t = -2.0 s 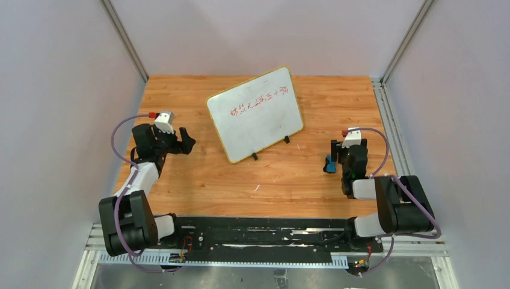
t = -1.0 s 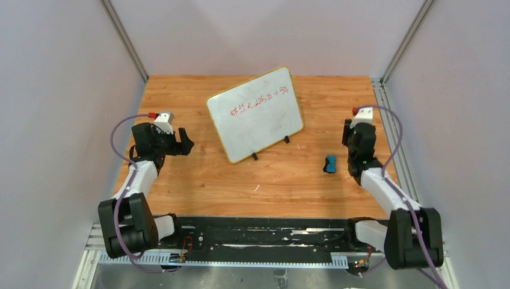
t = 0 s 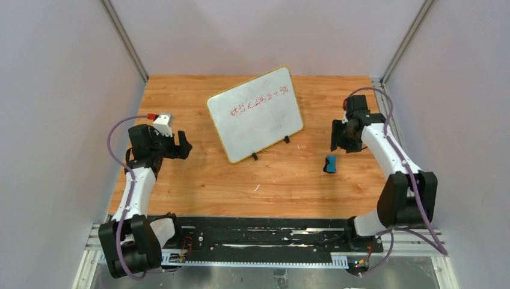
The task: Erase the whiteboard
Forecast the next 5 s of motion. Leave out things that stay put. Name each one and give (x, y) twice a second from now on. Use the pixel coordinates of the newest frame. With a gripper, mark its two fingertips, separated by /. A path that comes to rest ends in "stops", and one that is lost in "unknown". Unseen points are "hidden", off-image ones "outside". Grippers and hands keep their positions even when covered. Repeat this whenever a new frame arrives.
blue eraser: (330, 164) (330, 164) (330, 164) (330, 164) (331, 164) (335, 153) (330, 151) stops
left gripper: (192, 147)/(182, 131) (192, 147)/(182, 131) (192, 147)/(182, 131) (192, 147)/(182, 131) (192, 147)/(181, 130) (196, 146)/(183, 131) (206, 147)/(191, 135) (210, 134)/(198, 125) (216, 127)/(207, 119) (220, 124)/(211, 118) (221, 122)/(214, 120)
right gripper: (331, 150)/(347, 152) (325, 160)/(340, 161) (324, 165)/(337, 166) (326, 164)/(336, 165) (329, 163)/(337, 164) (332, 152)/(340, 154) (328, 150)/(336, 152) (323, 149)/(331, 151) stops

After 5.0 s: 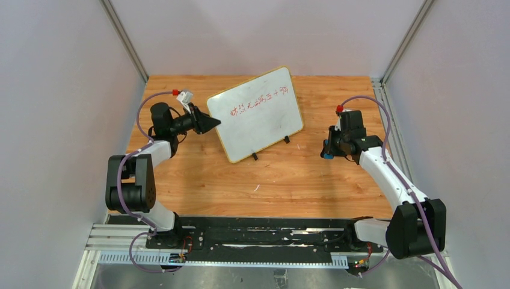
blue eraser: (328, 149) (325, 135) (317, 104) (302, 84) (294, 84) (289, 88) (276, 94) (281, 93) (300, 88) (300, 88) (290, 92)
right gripper: (325, 148)/(332, 150) (324, 134)/(330, 137) (316, 102)/(321, 105) (302, 82)/(307, 85) (293, 82)/(299, 86) (287, 86)/(293, 90) (274, 92)/(280, 96) (279, 90)/(284, 94) (299, 85)/(304, 89) (299, 85)/(303, 89) (288, 89)/(293, 93)

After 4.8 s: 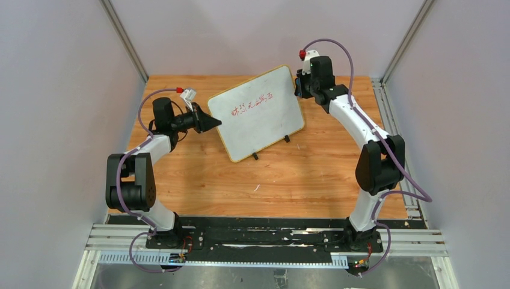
blue eraser: (299, 88) (279, 96) (264, 102) (277, 94) (265, 97) (253, 102) (264, 96) (260, 99) (243, 110) (253, 105) (263, 99)
right gripper: (297, 85)/(302, 89) (278, 94)/(283, 98) (262, 99)/(268, 103) (275, 92)/(281, 96) (263, 95)/(269, 99) (251, 99)/(257, 103) (263, 94)/(268, 98) (258, 97)/(264, 101) (241, 107)/(247, 111) (252, 103)/(257, 106) (262, 97)/(267, 101)

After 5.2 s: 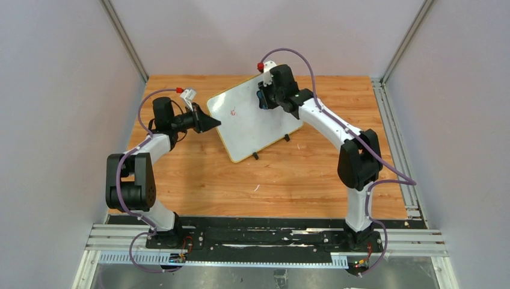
blue eraser: (262, 99) (227, 113) (237, 110) (270, 99) (288, 105) (333, 139) (338, 163) (332, 170) stops
left gripper: (222, 123)/(217, 121) (220, 123)/(215, 121) (221, 123)/(216, 121) (221, 123)/(216, 121) (221, 123)/(216, 121) (221, 123)/(216, 121) (221, 123)/(216, 121) (221, 124)/(214, 121) (220, 128)/(208, 119) (217, 132)/(208, 122) (207, 137)/(195, 121)
right gripper: (261, 97)/(266, 101) (225, 111)/(231, 114) (236, 108)/(241, 111) (268, 97)/(274, 101) (286, 102)/(292, 106) (330, 137)/(338, 140) (335, 161)/(343, 163) (330, 167)/(339, 169) (329, 166)/(341, 168) stops

